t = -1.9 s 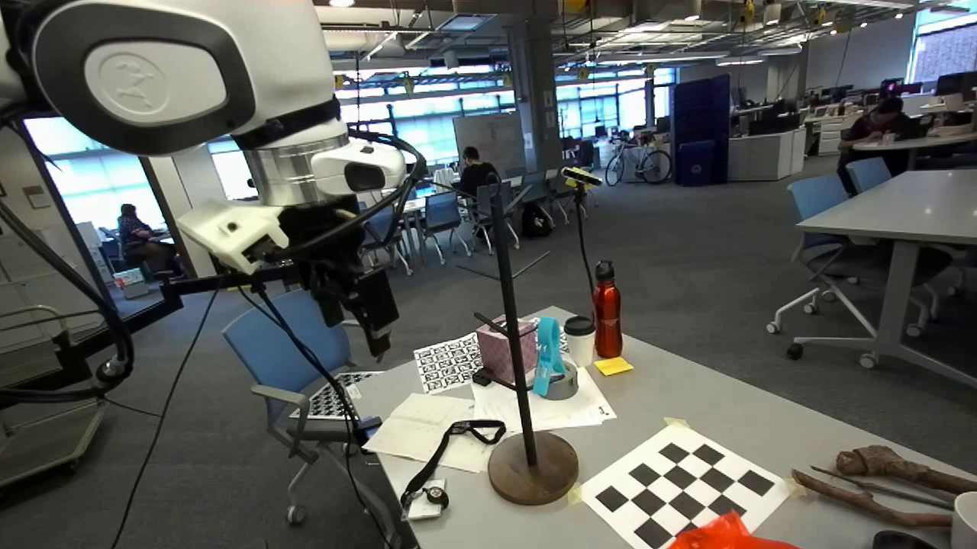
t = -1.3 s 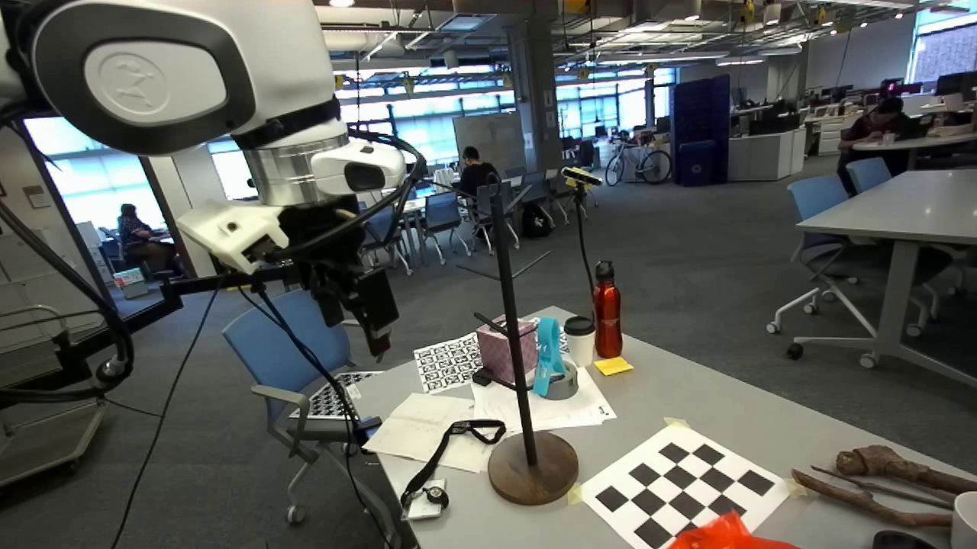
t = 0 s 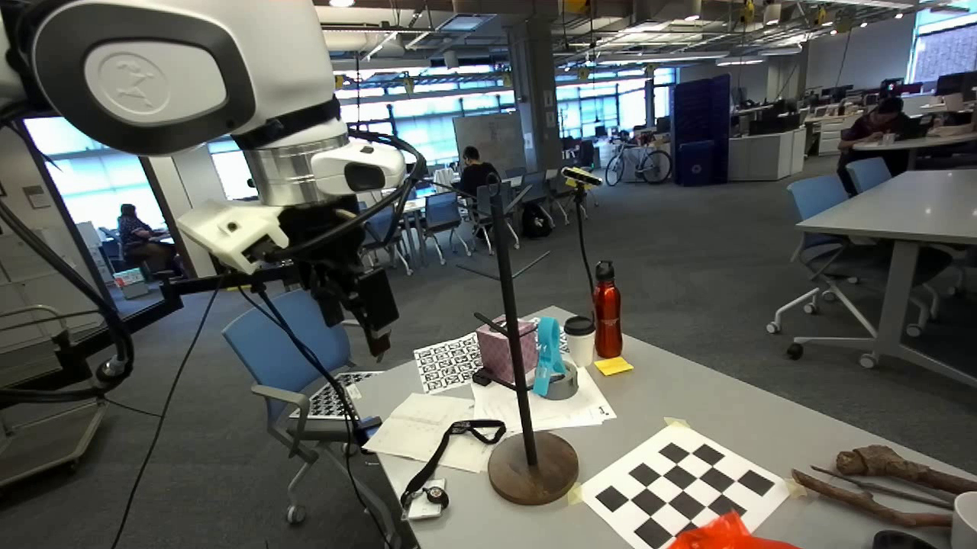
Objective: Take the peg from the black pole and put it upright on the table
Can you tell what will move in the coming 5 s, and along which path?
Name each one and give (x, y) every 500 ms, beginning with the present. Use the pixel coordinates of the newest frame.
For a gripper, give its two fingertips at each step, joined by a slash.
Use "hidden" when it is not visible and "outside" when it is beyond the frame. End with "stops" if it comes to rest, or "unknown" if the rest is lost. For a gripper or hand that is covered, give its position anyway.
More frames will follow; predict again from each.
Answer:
gripper: (381, 350)/(339, 324) (381, 350)/(339, 324) (381, 350)/(339, 325) (394, 351)/(351, 326) (425, 354)/(379, 331) (430, 355)/(384, 332) (459, 366)/(412, 346) (494, 370)/(444, 355) (517, 356)/(466, 344) (519, 360)/(468, 349) (526, 375)/(475, 364)

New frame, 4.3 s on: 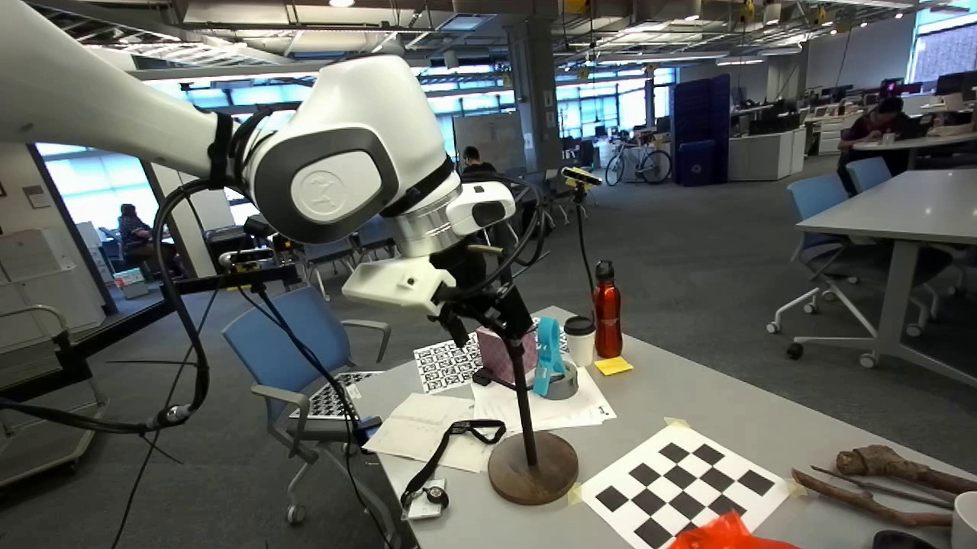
gripper: (517, 355)/(466, 344) (521, 372)/(470, 361) (548, 365)/(496, 358) (576, 348)/(524, 344) (574, 349)/(525, 343) (573, 350)/(524, 343) (565, 349)/(517, 341) (567, 358)/(519, 349) (568, 362)/(521, 353) (564, 367)/(538, 361) (562, 362)/(548, 359)

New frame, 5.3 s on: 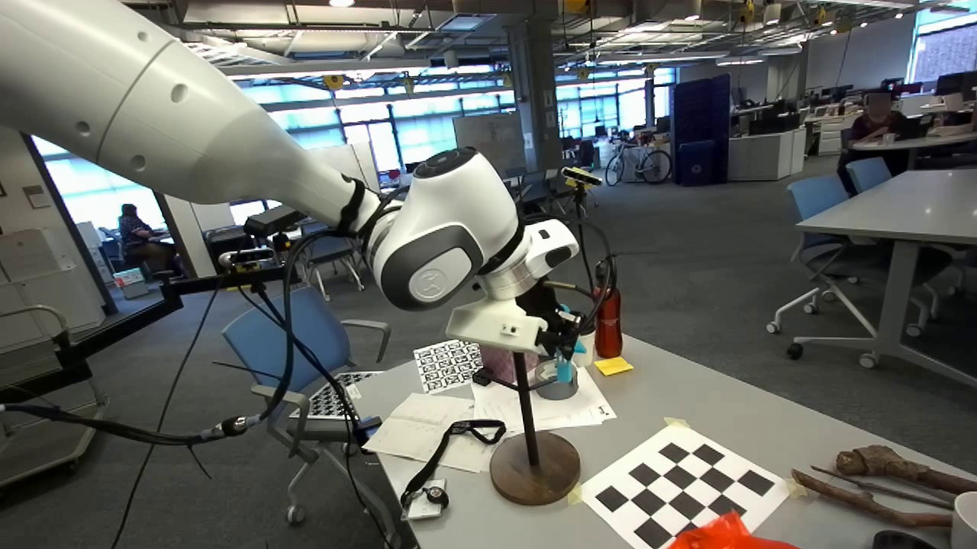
blue clothes peg: (566, 345) (582, 346) (601, 357) (604, 372) (597, 400) (597, 430) (593, 457) (566, 477) (557, 489) (559, 507) (555, 525)
gripper: (568, 355)/(555, 352) (584, 355)/(569, 354) (604, 366)/(588, 365) (607, 377)/(591, 375) (596, 409)/(581, 405) (598, 440)/(583, 434) (594, 470)/(580, 462) (562, 488)/(550, 479) (550, 505)/(538, 495) (555, 526)/(543, 515) (566, 538)/(532, 507)

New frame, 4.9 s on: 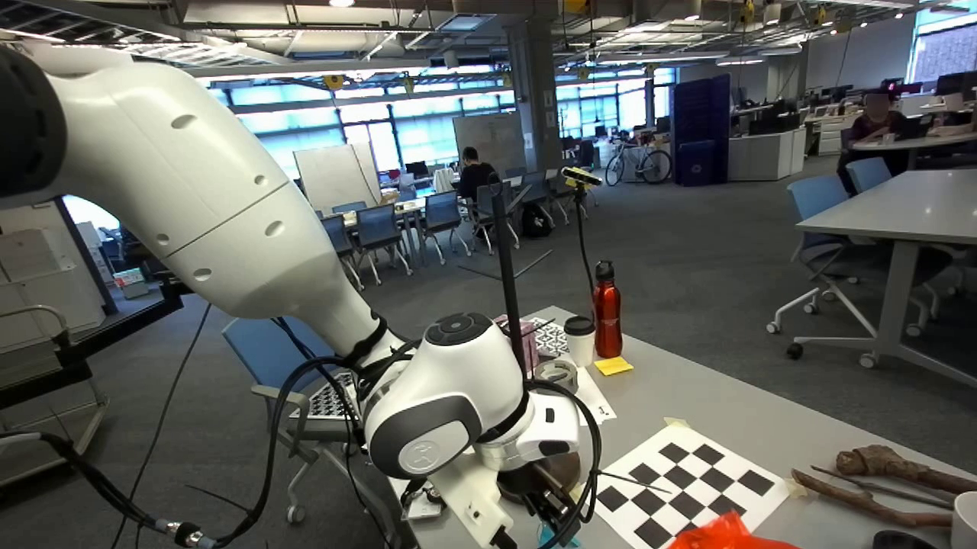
gripper: (563, 536)/(535, 510) (573, 540)/(530, 501) (582, 513)/(536, 481) (582, 462)/(536, 439) (569, 416)/(524, 400) (548, 377)/(506, 365) (542, 371)/(502, 360) stops

